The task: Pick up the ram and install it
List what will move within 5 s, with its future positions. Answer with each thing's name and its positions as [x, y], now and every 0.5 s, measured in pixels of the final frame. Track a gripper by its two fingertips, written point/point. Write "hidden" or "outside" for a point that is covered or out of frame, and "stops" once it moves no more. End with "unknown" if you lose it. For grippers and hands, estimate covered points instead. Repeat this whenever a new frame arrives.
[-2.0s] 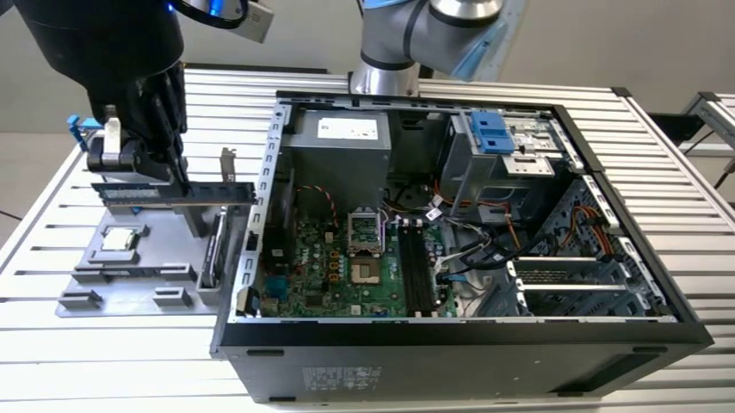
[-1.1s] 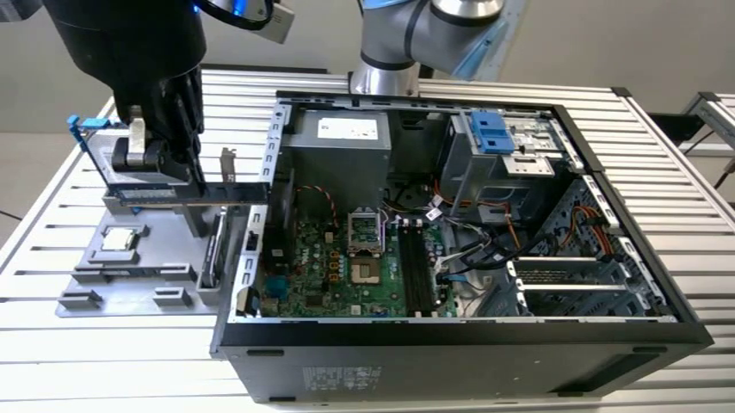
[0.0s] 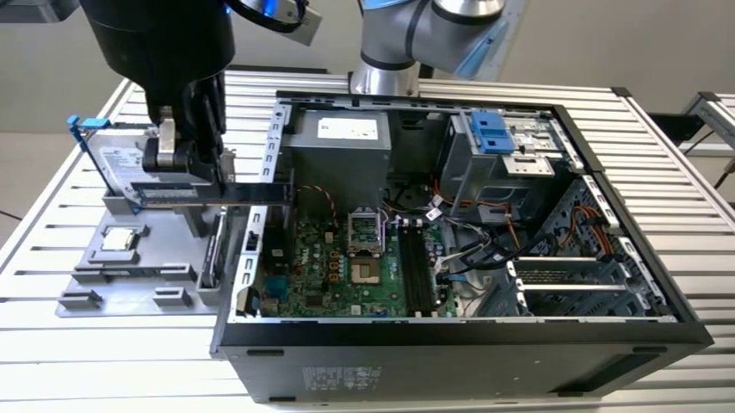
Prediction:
RAM stick: [212, 194] [217, 194] [221, 194] [225, 194] [228, 194] [232, 194] [237, 194] [242, 194] [248, 194] [253, 194] [258, 194]
gripper: [216, 191]/[216, 191] [221, 191]/[221, 191] [225, 191]/[225, 191] [229, 191]/[229, 191] [233, 191]/[233, 191] [236, 191]/[236, 191] [241, 192]/[241, 192] [246, 192]/[246, 192] [251, 192]/[251, 192] [256, 192]/[256, 192] [262, 192]/[262, 192]

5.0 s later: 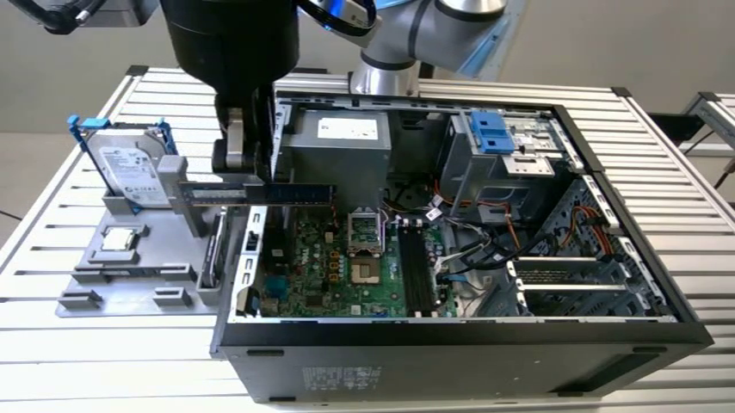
RAM stick: [258, 194] [266, 195] [275, 195] [282, 195] [289, 195] [296, 195] [303, 195] [308, 195] [313, 195] [316, 195] [320, 195]
gripper: [262, 192]/[262, 192] [272, 192]/[272, 192] [279, 192]/[279, 192] [285, 192]/[285, 192] [292, 192]/[292, 192] [299, 192]/[299, 192] [305, 192]/[305, 192] [310, 192]/[310, 192] [315, 192]/[315, 192] [319, 192]/[319, 192] [324, 192]/[324, 192]

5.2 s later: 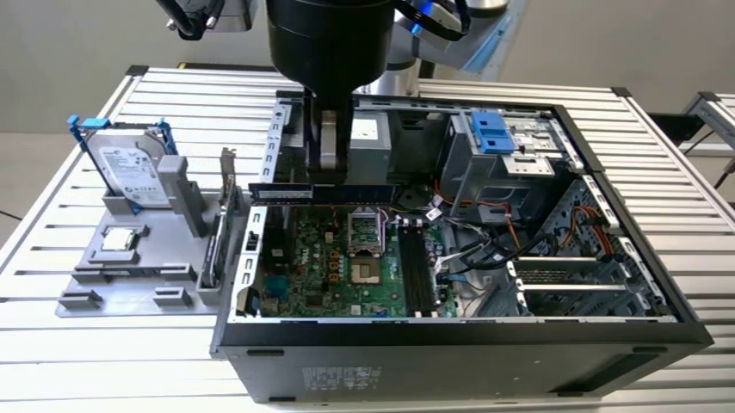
RAM stick: [322, 195] [326, 195] [331, 195] [336, 195] [341, 195] [347, 195] [351, 195] [355, 195] [359, 195] [363, 195] [368, 195]
gripper: [326, 192]/[326, 192] [330, 193]/[330, 193] [335, 193]/[335, 193] [339, 193]/[339, 193] [344, 193]/[344, 193] [349, 193]/[349, 193] [353, 193]/[353, 193] [358, 193]/[358, 193] [361, 193]/[361, 193] [365, 193]/[365, 193] [369, 193]/[369, 193]

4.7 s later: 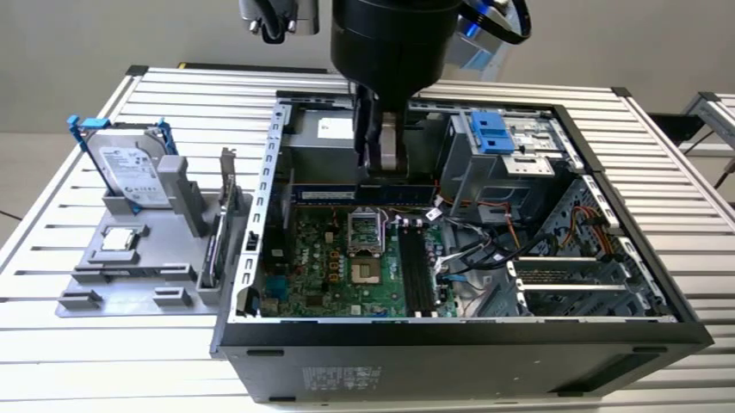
RAM stick: [365, 195] [370, 195] [374, 196] [379, 196] [383, 196] [387, 196] [391, 196] [395, 196] [399, 196] [403, 196] [406, 196]
gripper: [367, 193]/[367, 193] [371, 194]/[371, 194] [376, 194]/[376, 194] [381, 194]/[381, 194] [385, 194]/[385, 194] [389, 194]/[389, 194] [393, 195]/[393, 195] [395, 195]/[395, 195] [398, 195]/[398, 195] [402, 195]/[402, 195] [407, 195]/[407, 195]

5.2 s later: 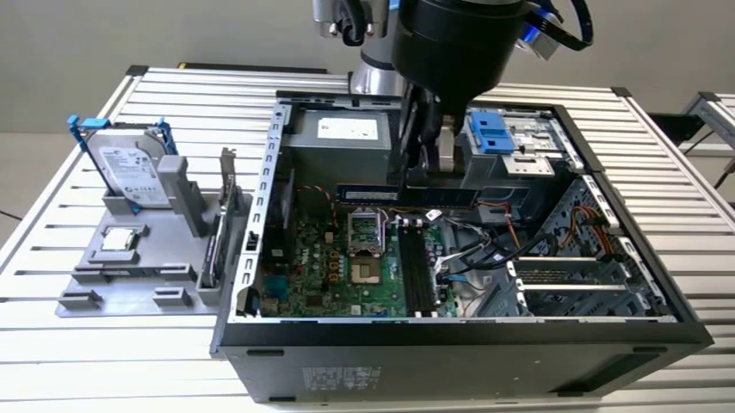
RAM stick: [408, 196] [413, 196] [418, 196] [424, 196] [429, 196] [434, 196] [438, 197] [443, 197] [448, 197] [452, 197] [456, 197]
gripper: [409, 195]/[409, 195] [414, 195]/[414, 195] [420, 195]/[420, 195] [425, 195]/[425, 195] [430, 195]/[430, 195] [435, 195]/[435, 195] [439, 195]/[439, 195] [442, 195]/[442, 195] [446, 195]/[446, 195] [450, 195]/[450, 195] [455, 195]/[455, 195]

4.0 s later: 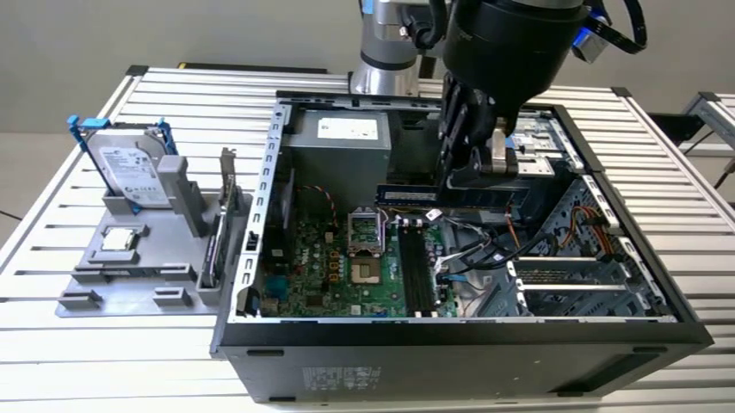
RAM stick: [448, 197] [452, 197] [456, 197] [460, 197] [464, 197] stops
gripper: [446, 195]/[446, 195] [450, 195]/[450, 195] [455, 195]/[455, 195] [459, 195]/[459, 195] [463, 195]/[463, 195] stops

